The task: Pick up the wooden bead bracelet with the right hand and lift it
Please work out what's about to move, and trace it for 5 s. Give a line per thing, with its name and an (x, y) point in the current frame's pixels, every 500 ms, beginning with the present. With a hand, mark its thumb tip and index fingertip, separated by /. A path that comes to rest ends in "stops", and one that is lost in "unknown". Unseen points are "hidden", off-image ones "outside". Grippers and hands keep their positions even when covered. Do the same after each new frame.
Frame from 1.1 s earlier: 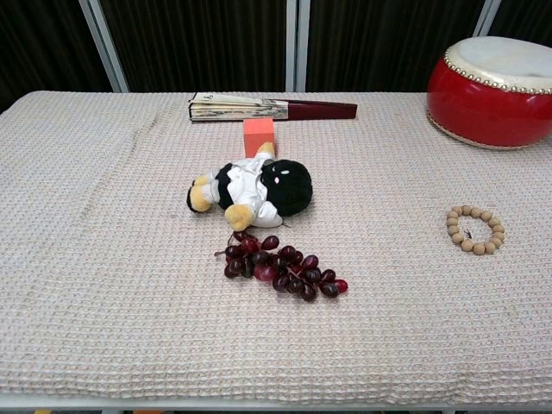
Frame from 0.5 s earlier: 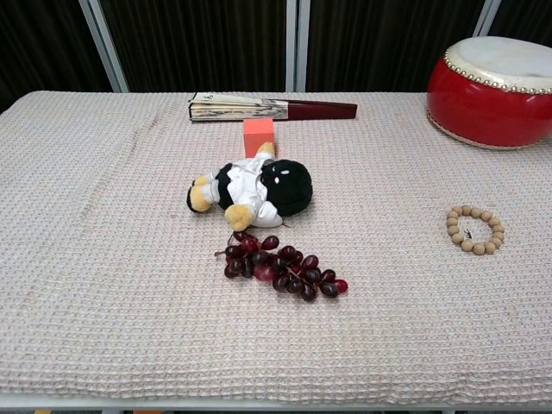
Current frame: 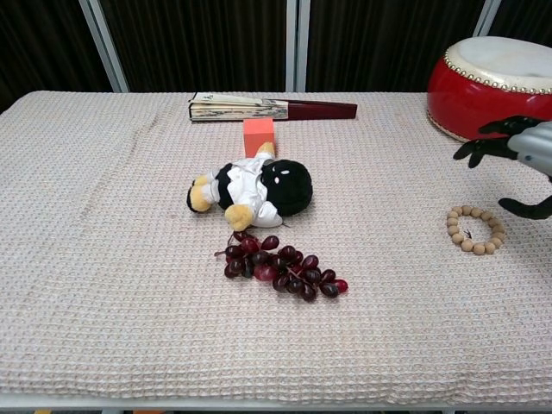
wooden bead bracelet: (475, 229) (475, 229) (475, 229) (448, 200) (465, 172) (484, 134) (488, 115) (465, 111) (446, 96) (430, 93) (439, 96)
right robot hand: (499, 202)/(471, 166) (461, 223)/(434, 207) (460, 225)/(447, 219) (460, 183)/(453, 177) (462, 148)/(463, 150) (473, 112)/(468, 122) (492, 100)/(471, 107) (502, 76)/(457, 88) (491, 54)/(431, 74) (469, 68)/(417, 74) (478, 78)/(427, 78)

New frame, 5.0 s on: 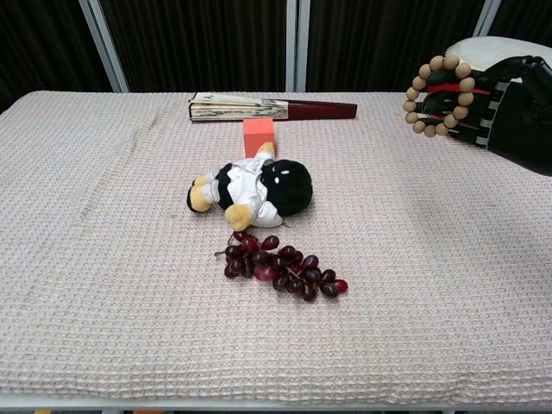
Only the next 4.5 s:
wooden bead bracelet: (439, 96) (454, 99) (470, 96) (473, 93) (479, 87) (489, 77) (476, 74) (463, 81) (447, 135) (417, 205)
right robot hand: (478, 78)/(427, 78) (500, 47)/(454, 85) (508, 50)/(480, 82) (507, 55)/(493, 83) (510, 62)/(503, 76) (522, 55)/(516, 62) (513, 63)/(486, 58) (494, 69)/(446, 63) (479, 112)/(445, 101) (460, 171)/(441, 138)

